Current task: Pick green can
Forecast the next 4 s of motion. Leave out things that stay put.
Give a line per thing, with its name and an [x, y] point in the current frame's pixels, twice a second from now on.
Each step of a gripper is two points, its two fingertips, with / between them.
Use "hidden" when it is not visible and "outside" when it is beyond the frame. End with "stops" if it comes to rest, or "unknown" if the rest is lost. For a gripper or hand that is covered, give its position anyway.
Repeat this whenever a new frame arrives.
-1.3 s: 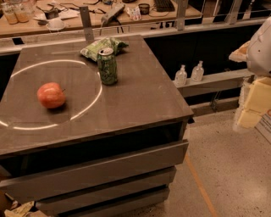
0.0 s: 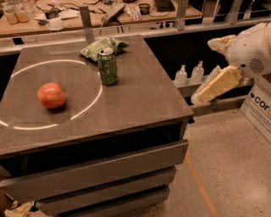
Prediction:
green soda can: [108, 67] [108, 67] [108, 67] [108, 67] [108, 67] [108, 67] [105, 66] [102, 64] [105, 45]
robot gripper: [193, 100]/[209, 42] [184, 94]/[203, 39] [177, 92]/[199, 40] [147, 87]/[171, 45] [124, 84]/[146, 47] [106, 80]/[123, 51] [97, 72]/[109, 53] [94, 66]/[102, 53] [97, 49]/[106, 35]

